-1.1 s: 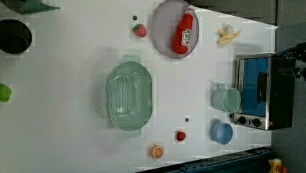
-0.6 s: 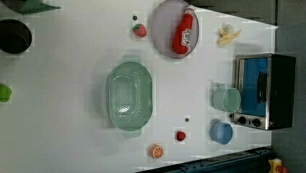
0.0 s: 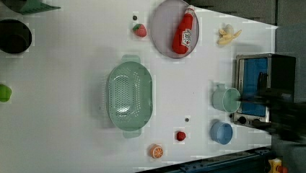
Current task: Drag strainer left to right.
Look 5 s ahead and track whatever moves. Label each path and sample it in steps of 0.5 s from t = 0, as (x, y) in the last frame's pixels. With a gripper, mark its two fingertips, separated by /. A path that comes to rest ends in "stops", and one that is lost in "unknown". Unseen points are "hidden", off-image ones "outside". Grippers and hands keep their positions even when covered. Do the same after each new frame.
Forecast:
green oval strainer: (131, 96) (131, 96) (131, 96) (131, 96) (131, 96) (131, 96) (138, 96) (149, 96) (162, 94) (175, 92) (188, 90)
black two-finger gripper: (238, 100)/(252, 123) (160, 98)/(171, 124) (134, 94)/(143, 119) (126, 86)/(131, 110) (127, 83)/(130, 106) (129, 83)/(132, 106) (139, 82)/(142, 104) (151, 83)/(154, 105) (164, 82)/(167, 103) (177, 80)/(180, 100) (190, 78)/(192, 97)

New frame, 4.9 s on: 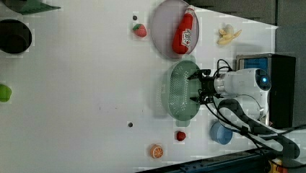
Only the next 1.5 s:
green oval strainer: (185, 90) (195, 91) (204, 91) (211, 91)
black two-finger gripper: (187, 78)/(190, 98) (197, 79)/(199, 98) (205, 80)/(207, 99) (211, 80)/(213, 99)

